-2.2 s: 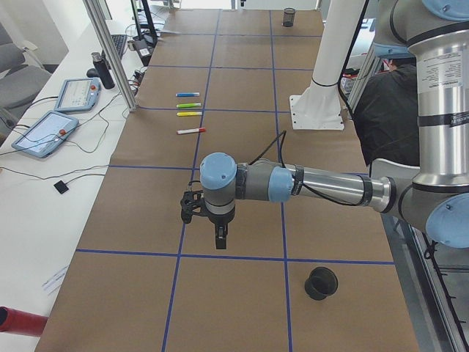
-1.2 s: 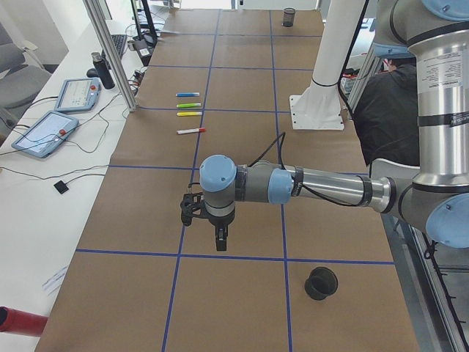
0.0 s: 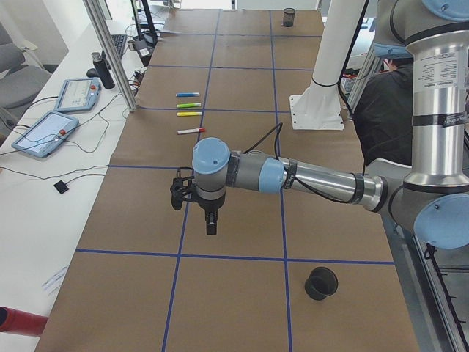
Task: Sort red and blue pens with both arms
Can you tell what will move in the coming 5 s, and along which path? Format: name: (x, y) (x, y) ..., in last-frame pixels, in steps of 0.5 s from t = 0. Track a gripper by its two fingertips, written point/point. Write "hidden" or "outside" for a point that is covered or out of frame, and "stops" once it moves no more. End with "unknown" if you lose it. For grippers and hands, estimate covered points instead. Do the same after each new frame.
white pen with red cap: (191, 131) hidden hidden hidden hidden (191, 131) (191, 131) (191, 131) (191, 130) (191, 129) (183, 126)
robot's left gripper: (207, 229)/(208, 203) (170, 212)/(176, 188) (154, 180)/(164, 161) (162, 144)/(173, 133) (179, 131)/(183, 119) (193, 127)/(194, 115) (196, 130)/(195, 118) (196, 133)/(196, 125) (196, 134)/(196, 128) (196, 131)/(196, 129) (191, 124)/(191, 122)
robot's right gripper: (232, 8)/(233, 3) (222, 20)/(221, 13) (217, 30)/(215, 24) (212, 46)/(210, 39) (208, 51)/(206, 45) stops

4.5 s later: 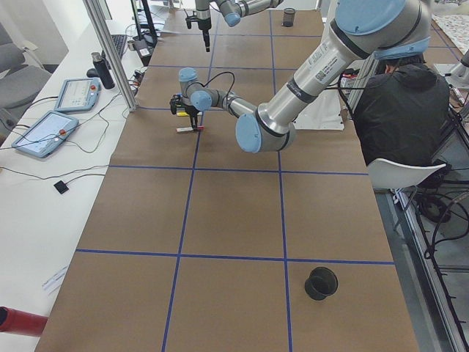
white pen with red cap: (191, 129) (183, 126) (175, 124) (175, 133) (175, 140) (174, 141) (173, 142) (173, 142) (173, 142) (173, 142) (171, 149)
robot's left gripper: (196, 131)/(195, 129) (191, 124)/(191, 122) (181, 123)/(181, 121) (182, 137)/(182, 135) (181, 144)/(181, 142) stops
robot's right gripper: (208, 53)/(207, 46) (207, 54)/(205, 47) (195, 60)/(194, 53) (188, 74)/(189, 66) (189, 87)/(190, 78) (194, 96)/(195, 86) (195, 97)/(196, 89) (196, 98)/(196, 90) (196, 97)/(197, 91) stops

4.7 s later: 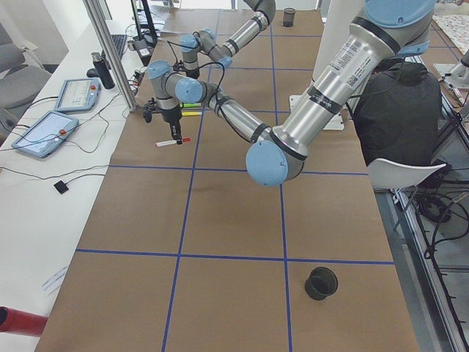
white pen with red cap: (173, 142) (170, 153) (168, 163) (174, 183) (204, 225) (234, 267) hidden hidden hidden hidden hidden
blue pen: hidden hidden hidden (188, 60) (194, 40) (200, 20) (210, 10) (222, 3) stops
robot's left gripper: (180, 144)/(180, 142) (180, 144)/(180, 142) (175, 155)/(175, 153) (173, 184)/(174, 181) (185, 227)/(186, 223) (235, 270)/(235, 265) (294, 279)/(292, 274) (319, 255)/(315, 252) (333, 256)/(329, 254) (336, 261)/(331, 259) (337, 262)/(327, 259)
robot's right gripper: (196, 96)/(196, 93) (193, 94)/(194, 92) (191, 82)/(192, 81) (196, 64)/(196, 62) (201, 45)/(201, 43) (207, 23)/(206, 21) (218, 5)/(218, 3) (230, 4)/(229, 2) (232, 3)/(232, 1) stops

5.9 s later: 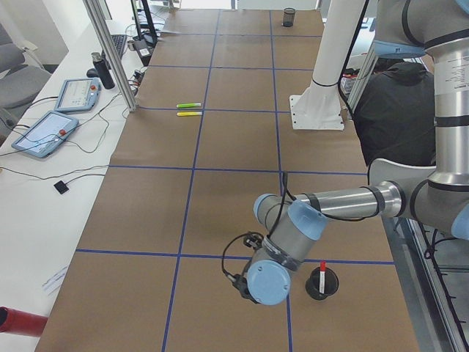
blue pen: hidden (257, 1) (275, 1) (293, 1) (294, 3) (293, 8) (289, 16) stops
robot's left gripper: (286, 258)/(262, 241) (235, 243)/(218, 218) (214, 235)/(206, 207) (209, 228)/(202, 201) (209, 227)/(202, 200) (210, 229)/(203, 202) (210, 230)/(203, 202) (211, 234)/(203, 207) (203, 237)/(198, 210) (185, 246)/(184, 218) (183, 251)/(184, 225)
robot's right gripper: outside outside (289, 0)/outside outside outside (301, 2)/(302, 1) (295, 5)/(299, 1) outside outside outside (222, 2)/outside

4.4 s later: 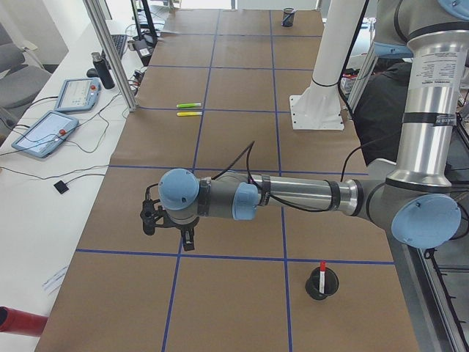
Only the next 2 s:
robot's left gripper: (188, 243)/(186, 215) (181, 250)/(181, 224) (190, 253)/(190, 227) (194, 255)/(194, 229) (198, 254)/(197, 228)
robot's right gripper: outside (223, 1)/outside (224, 4)/outside (227, 7)/(230, 2) (227, 8)/(230, 2)

